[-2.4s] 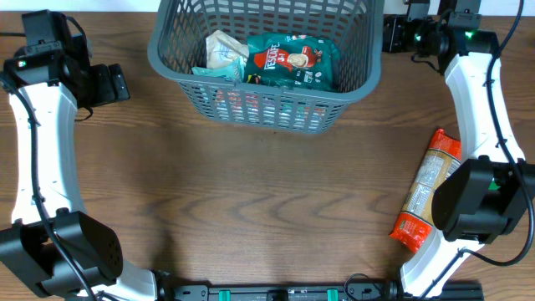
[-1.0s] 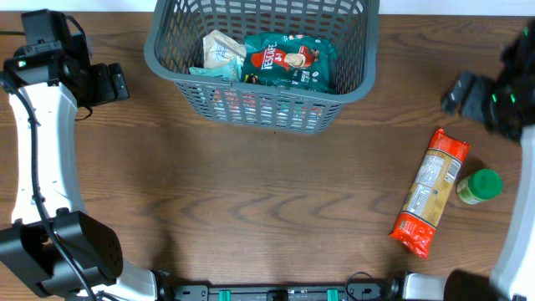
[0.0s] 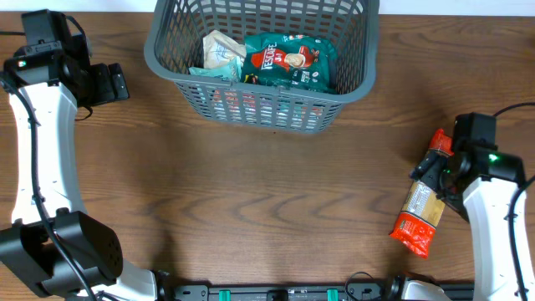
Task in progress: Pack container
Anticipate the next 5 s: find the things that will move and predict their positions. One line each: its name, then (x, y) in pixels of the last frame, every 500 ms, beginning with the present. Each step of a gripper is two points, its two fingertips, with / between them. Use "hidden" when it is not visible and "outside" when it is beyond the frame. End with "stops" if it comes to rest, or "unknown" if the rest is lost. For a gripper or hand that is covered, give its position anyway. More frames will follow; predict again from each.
orange spaghetti packet: (431, 192) (430, 192) (429, 191) (430, 173) (436, 128) (433, 79) (395, 13) (284, 15) (259, 48) (258, 52) (256, 55)
right gripper: (413, 176)/(451, 196) (412, 179)/(447, 197) (410, 183)/(442, 198) (413, 169)/(442, 181) (420, 130)/(449, 137) (420, 85)/(448, 86) (391, 18)/(413, 8) (281, 22)/(296, 8) (261, 60)/(273, 42) (323, 46)/(345, 38) (385, 32)/(418, 34)

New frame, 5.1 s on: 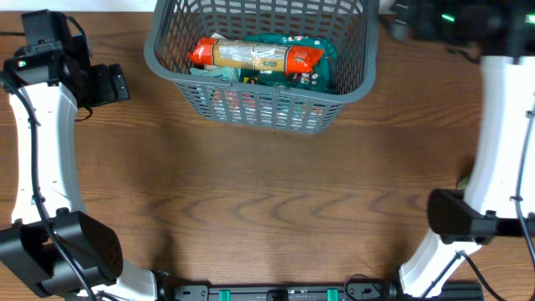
right gripper: (393, 30)/(428, 33) (479, 85)/(523, 108) (482, 142)/(522, 172) (460, 161)/(498, 202) (453, 165)/(489, 206) (450, 170)/(483, 208) (451, 170)/(483, 207) (456, 171)/(483, 203) (461, 172)/(482, 198) (422, 96)/(441, 119) (381, 15)/(396, 34)

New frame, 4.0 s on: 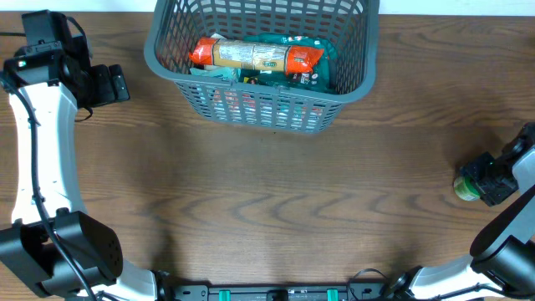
small jar with green lid: (474, 185) hidden hidden (296, 19) (287, 45) (284, 56) stops
left gripper: (122, 87)/(74, 92) (122, 87)/(74, 92) (122, 87)/(74, 92) (122, 87)/(74, 92) (122, 87)/(74, 92) (122, 87)/(74, 92) (120, 86)/(71, 92) (122, 91)/(68, 96) (158, 120)/(95, 122) (161, 143)/(99, 143) (162, 158)/(101, 157)
right gripper: (461, 172)/(482, 198) (420, 91)/(438, 113) (378, 10)/(393, 28) (289, 38)/(299, 5) (279, 64)/(289, 29) (279, 76)/(289, 33) (353, 20)/(373, 10) (451, 39)/(498, 51) (455, 83)/(506, 98) (404, 138)/(459, 146) (391, 157)/(444, 164)

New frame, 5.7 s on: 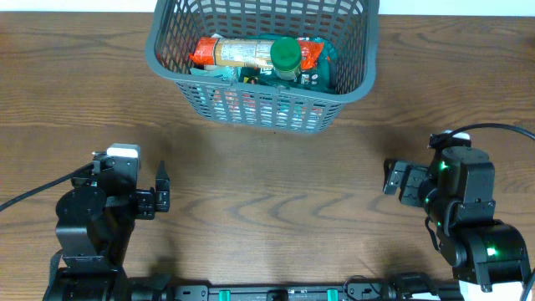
left gripper: (162, 161)/(102, 160) (162, 161)/(102, 160) (162, 161)/(102, 160) (162, 161)/(102, 160) (162, 161)/(102, 160) (162, 161)/(102, 160) (165, 163)/(104, 160) (171, 168)/(111, 161) (177, 173)/(117, 162) (190, 176)/(134, 163) (202, 175)/(154, 163)
right gripper: (388, 161)/(441, 167) (393, 202)/(454, 204) (396, 186)/(458, 192) (390, 159)/(449, 167) (384, 164)/(441, 174) stops

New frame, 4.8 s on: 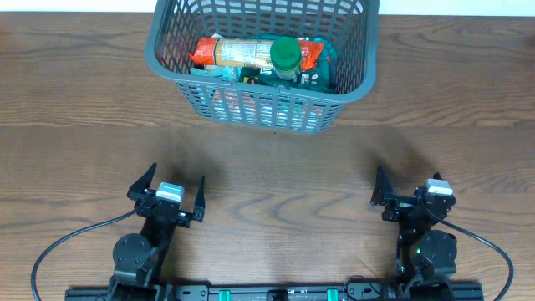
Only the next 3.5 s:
right gripper: (380, 166)/(437, 173) (380, 166)/(437, 173) (380, 166)/(437, 173) (380, 166)/(437, 173) (380, 166)/(437, 173) (370, 168)/(427, 170) stops

